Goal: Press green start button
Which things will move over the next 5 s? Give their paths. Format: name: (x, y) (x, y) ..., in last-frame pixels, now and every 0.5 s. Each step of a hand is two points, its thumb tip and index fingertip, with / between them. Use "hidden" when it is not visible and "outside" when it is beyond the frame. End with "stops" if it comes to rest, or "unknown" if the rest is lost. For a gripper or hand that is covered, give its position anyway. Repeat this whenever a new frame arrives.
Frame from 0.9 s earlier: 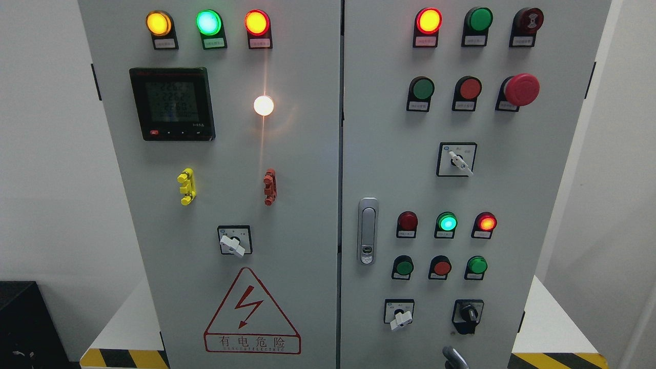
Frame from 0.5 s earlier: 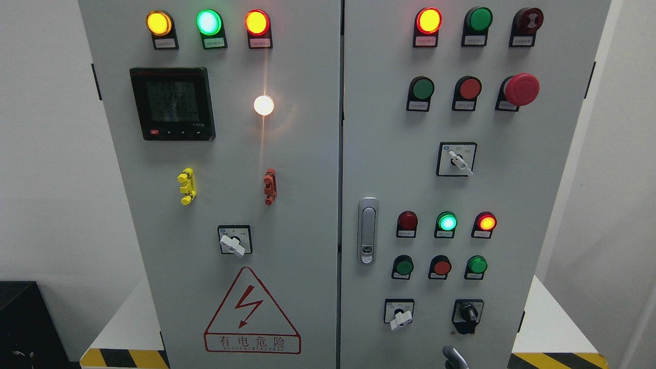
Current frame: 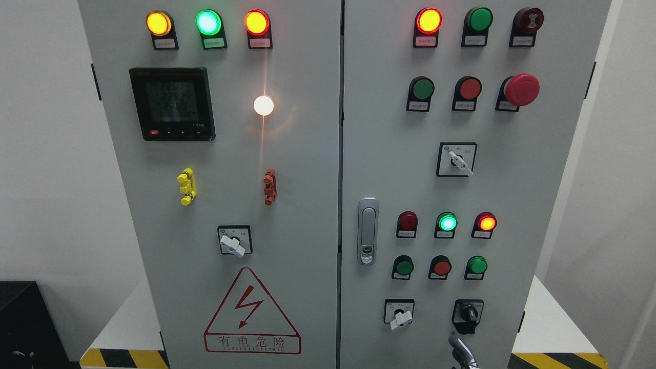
right robot hand: (421, 368)/(452, 336) (416, 368)/(448, 323) (406, 368)/(443, 301) (406, 351)/(439, 290) (400, 338)/(429, 278) (391, 329)/(416, 272) (385, 325)/(407, 267) (382, 322)/(405, 266) (380, 321)/(402, 266) (388, 324)/(410, 271) (403, 331)/(431, 280)

